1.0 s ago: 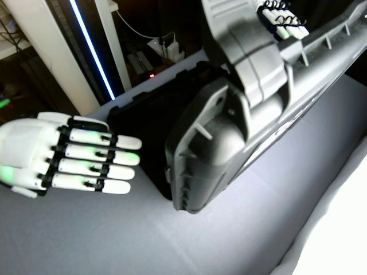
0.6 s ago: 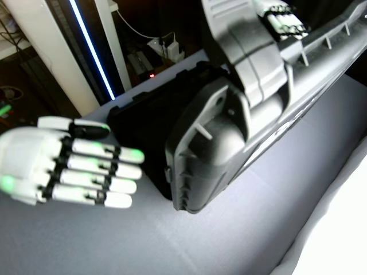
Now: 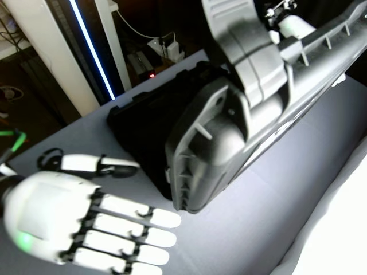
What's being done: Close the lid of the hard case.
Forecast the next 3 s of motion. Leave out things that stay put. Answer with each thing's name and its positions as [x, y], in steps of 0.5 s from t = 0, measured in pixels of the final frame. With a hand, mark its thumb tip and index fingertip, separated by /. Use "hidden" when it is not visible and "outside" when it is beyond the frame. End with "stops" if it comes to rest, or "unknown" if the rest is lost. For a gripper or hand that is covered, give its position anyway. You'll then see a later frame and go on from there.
black hard case lid: [265, 109] [264, 108] [242, 96] [214, 99] [186, 101] [185, 103] [185, 109]
left robot hand: [138, 170]/[180, 220] [165, 165]/[212, 214] [155, 155]/[206, 201] [139, 143]/[191, 180] [123, 131]/[175, 159] [120, 131]/[170, 159] [114, 132]/[153, 164]
right robot hand: [278, 66]/[321, 85] [283, 65]/[334, 88] [271, 54]/[326, 78] [258, 45]/[301, 73] [245, 36]/[277, 69] [243, 34]/[277, 63] [243, 43]/[283, 49]

